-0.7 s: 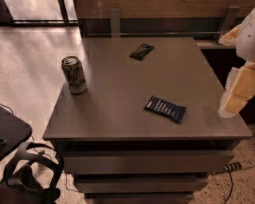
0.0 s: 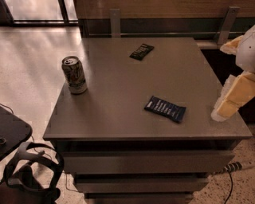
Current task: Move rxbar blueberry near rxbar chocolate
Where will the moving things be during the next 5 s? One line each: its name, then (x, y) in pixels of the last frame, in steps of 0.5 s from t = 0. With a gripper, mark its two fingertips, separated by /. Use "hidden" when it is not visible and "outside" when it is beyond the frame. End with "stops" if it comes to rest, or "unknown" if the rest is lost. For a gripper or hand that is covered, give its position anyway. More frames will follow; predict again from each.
blue rxbar blueberry bar: (165, 109) (165, 109) (165, 109) (165, 109) (165, 109) (165, 109) (165, 107) (166, 105) (170, 96) (175, 79) (180, 57)
robot gripper: (215, 118)/(221, 49) (199, 121)/(210, 62) (183, 124)/(198, 76) (175, 129)/(190, 84) (168, 132)/(181, 89) (164, 130)/(177, 89) (162, 118)/(171, 93) (162, 109)/(167, 96) (166, 99)/(171, 87) (172, 82)/(177, 72) (178, 59)/(183, 51)

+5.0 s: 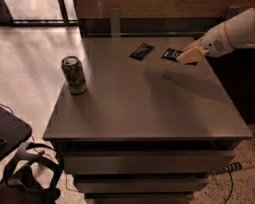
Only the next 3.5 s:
blue rxbar blueberry bar: (180, 57) (180, 46) (177, 44) (172, 45) (167, 47) (166, 51) (165, 55) (164, 57)
robot gripper: (178, 59)/(183, 51) (177, 48)/(182, 41) (174, 45)/(179, 39) (168, 46)/(173, 41) (163, 48)/(168, 42) (159, 51)/(168, 43) (154, 55)/(168, 44) (151, 57)/(168, 45)

